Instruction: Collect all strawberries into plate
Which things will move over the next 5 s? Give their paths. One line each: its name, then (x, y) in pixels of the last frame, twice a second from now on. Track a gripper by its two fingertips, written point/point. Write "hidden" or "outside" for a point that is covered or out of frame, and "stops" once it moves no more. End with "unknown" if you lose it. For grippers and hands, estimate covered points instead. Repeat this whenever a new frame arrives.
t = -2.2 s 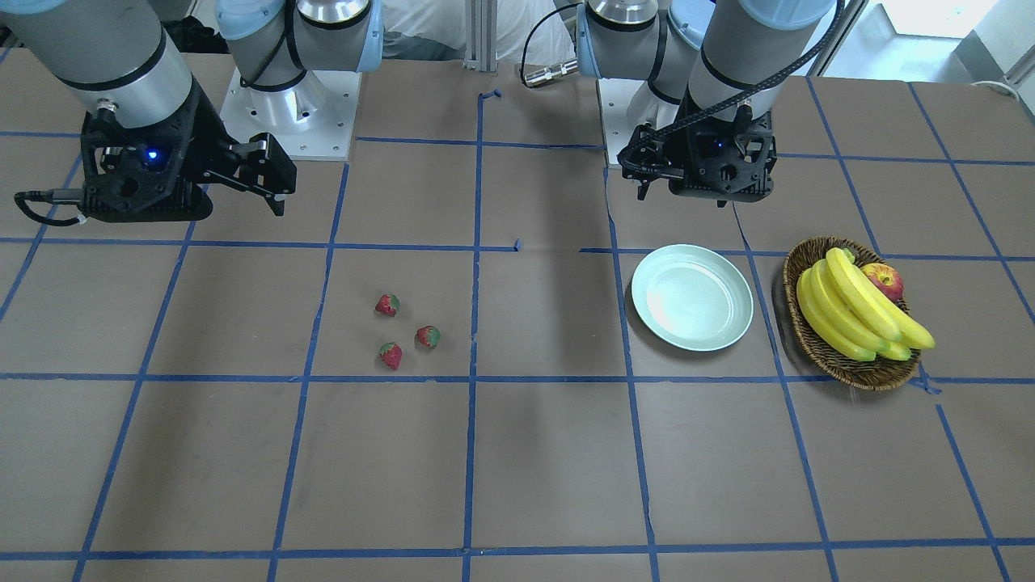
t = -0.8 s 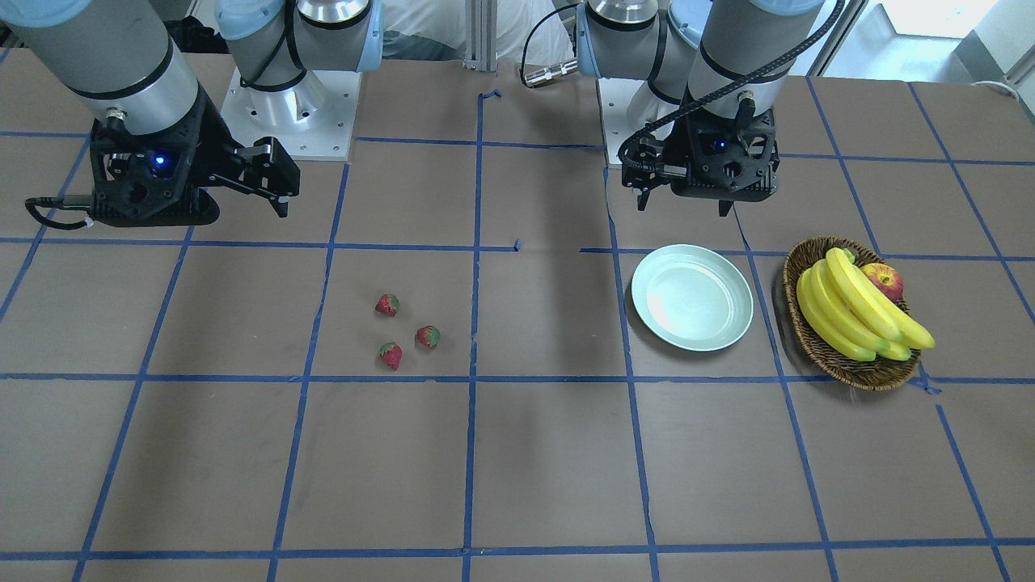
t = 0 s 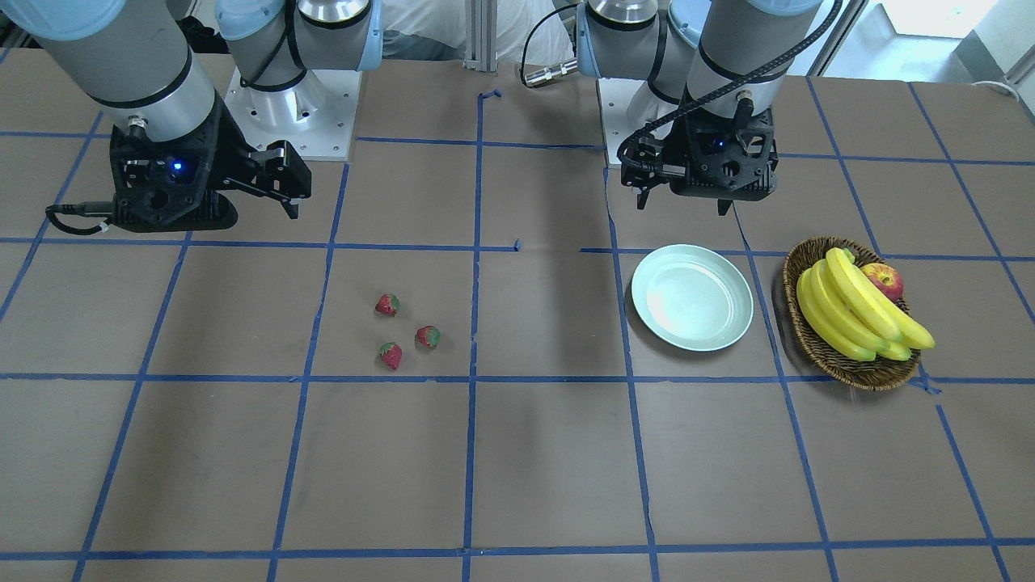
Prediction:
robot's right gripper: (293, 212)/(209, 216) (295, 212)/(211, 215) (296, 212)/(212, 216) (296, 213)/(213, 217) (297, 213)/(213, 217) (300, 215)/(218, 219) (340, 256)/(265, 264) (381, 299)/(316, 310) (399, 325)/(338, 337) (402, 334)/(346, 345) (403, 340)/(350, 351)

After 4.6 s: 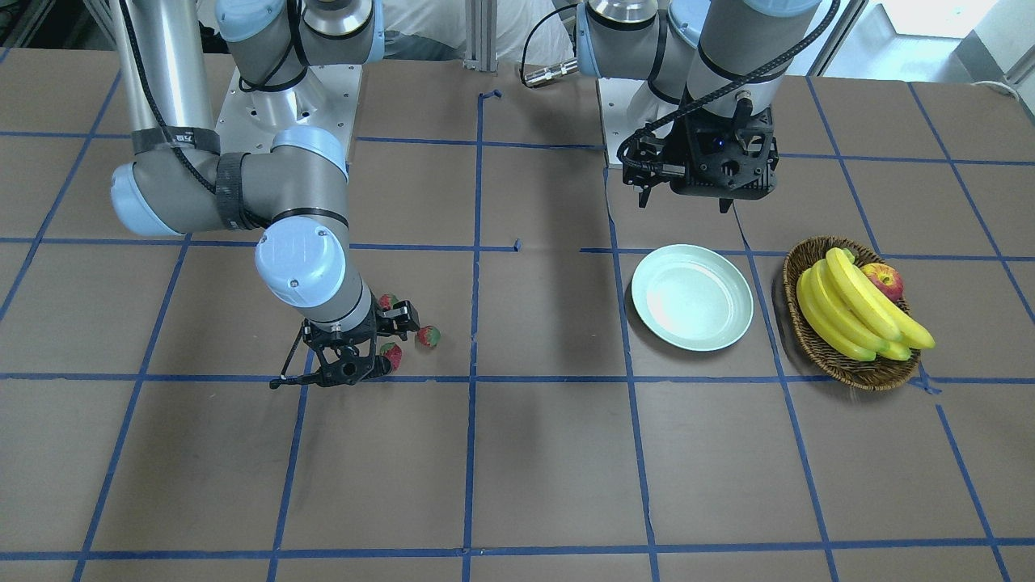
red strawberry: (390, 354) (390, 354) (390, 354) (387, 358) (385, 360) hidden hidden hidden hidden hidden (511, 354)
robot's left gripper: (718, 207)/(645, 203) (716, 207)/(643, 203) (715, 207)/(643, 203) (715, 207)/(643, 203) (716, 207)/(644, 203) (727, 206)/(653, 202) (739, 205)/(664, 202) stops
robot's right gripper: (402, 335)/(348, 346) (404, 342)/(351, 352) (407, 346)/(357, 356) (391, 351)/(370, 355) (381, 356)/(360, 360) (396, 355)/(373, 358) (478, 330)/(456, 333) (514, 334)/(494, 338) (521, 333)/(502, 337) (526, 323)/(490, 331) (527, 310)/(472, 323)

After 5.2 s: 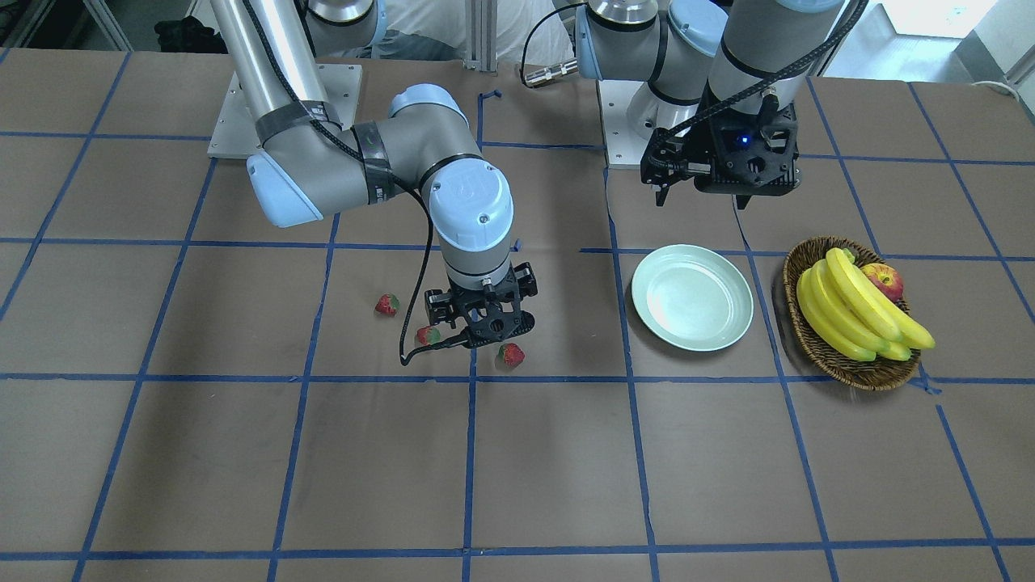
red strawberry with green top: (427, 338) (427, 338) hidden hidden hidden hidden (475, 304) (482, 306) (494, 309) stops
robot's right gripper: (512, 306)/(455, 322) (471, 304)/(419, 330) (451, 306)/(402, 334) (448, 315)/(405, 340) (434, 326)/(418, 335) (435, 325)/(418, 333) (460, 304)/(443, 310) (491, 292)/(475, 298) (503, 297)/(487, 303) (514, 293)/(478, 306) (483, 273)/(427, 288)

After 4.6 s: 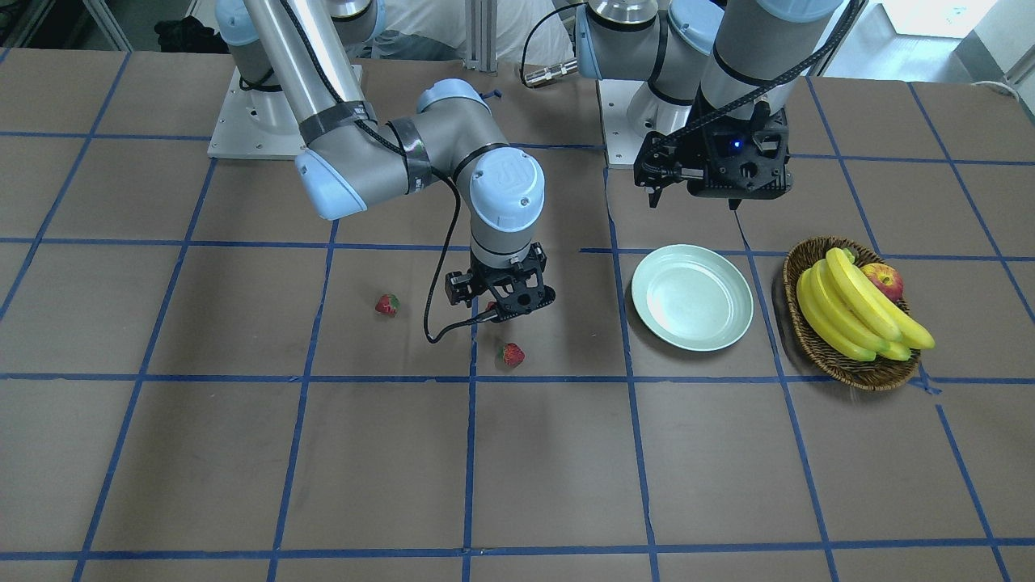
robot's right gripper: (515, 287)/(471, 302) (469, 277)/(412, 290) (425, 287)/(367, 293) (417, 288)/(361, 294) (413, 287)/(361, 294) (399, 297)/(368, 302) (391, 306)/(370, 310) (390, 313)/(368, 317) (395, 320)/(372, 324) (452, 315)/(429, 319) (513, 306)/(491, 310)

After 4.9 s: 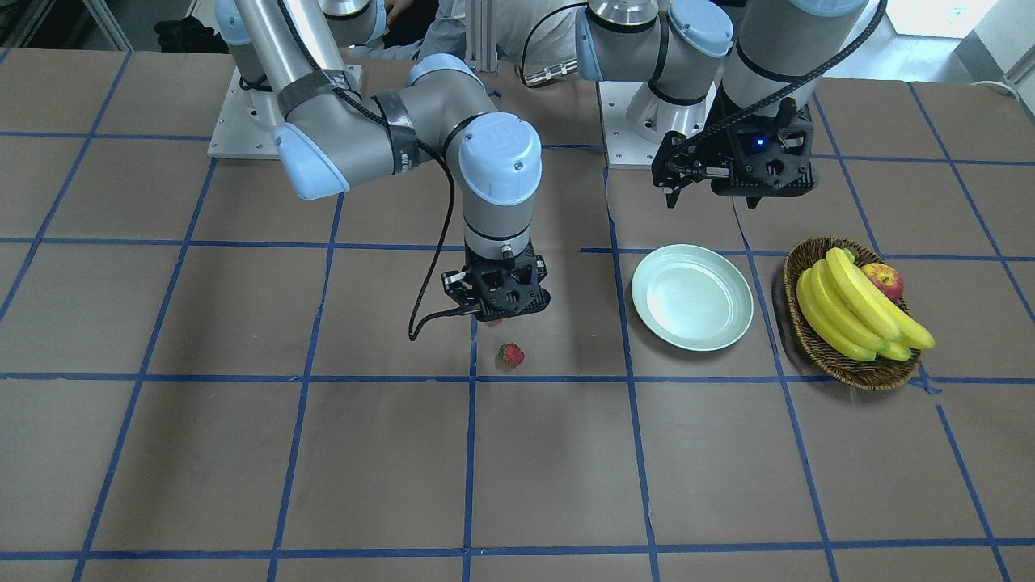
robot's left gripper: (745, 203)/(672, 203) (749, 202)/(676, 203) (747, 202)/(674, 202) (746, 202)/(673, 202) (734, 203)/(662, 205) (683, 232)/(615, 235) (648, 288)/(586, 289) (626, 326)/(571, 330) (614, 342)/(566, 348) (604, 340)/(566, 347) (602, 332)/(568, 338)
robot's right gripper: (501, 306)/(479, 310) (545, 304)/(524, 309) (554, 312)/(533, 317) (566, 299)/(512, 313) (474, 277)/(410, 287) (355, 259)/(282, 266) (310, 257)/(234, 263) (290, 264)/(214, 268) (295, 265)/(222, 269) (298, 265)/(226, 269) (303, 272)/(231, 276)

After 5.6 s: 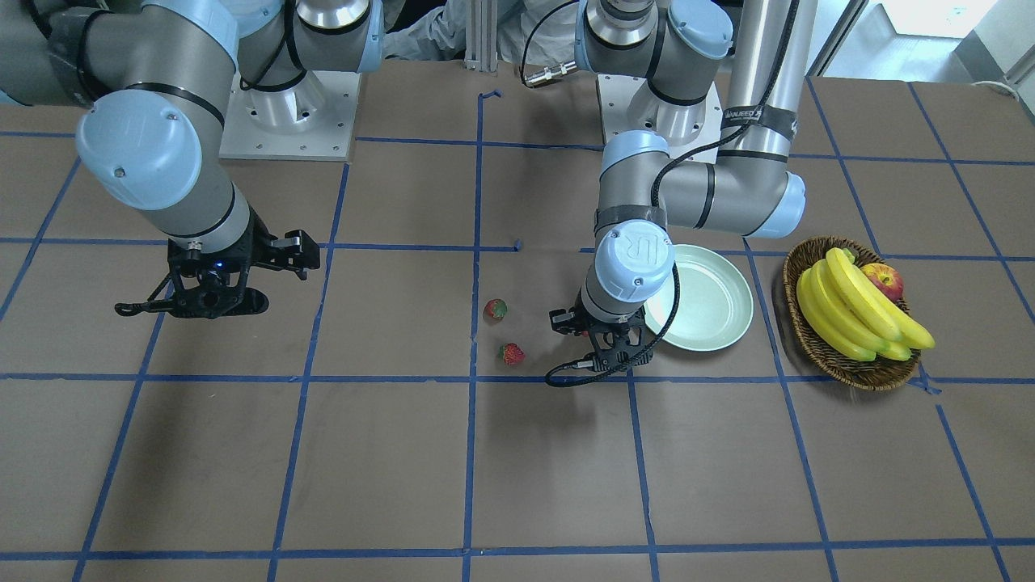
robot's left gripper: (597, 326)/(578, 330) (637, 307)/(616, 308) (688, 295)/(668, 294) (709, 292)/(689, 290) (721, 296)/(679, 293) (711, 315)/(651, 311) (640, 328)/(582, 336) (605, 340)/(551, 356) (575, 347)/(525, 370) (552, 340)/(506, 368) (538, 338)/(496, 363)
robot's right gripper: (302, 274)/(231, 278) (301, 274)/(230, 279) (301, 275)/(229, 279) (300, 275)/(229, 278) (302, 274)/(231, 278) (302, 274)/(232, 277) (304, 273)/(233, 276) (285, 245)/(207, 247) (269, 209)/(185, 211) stops

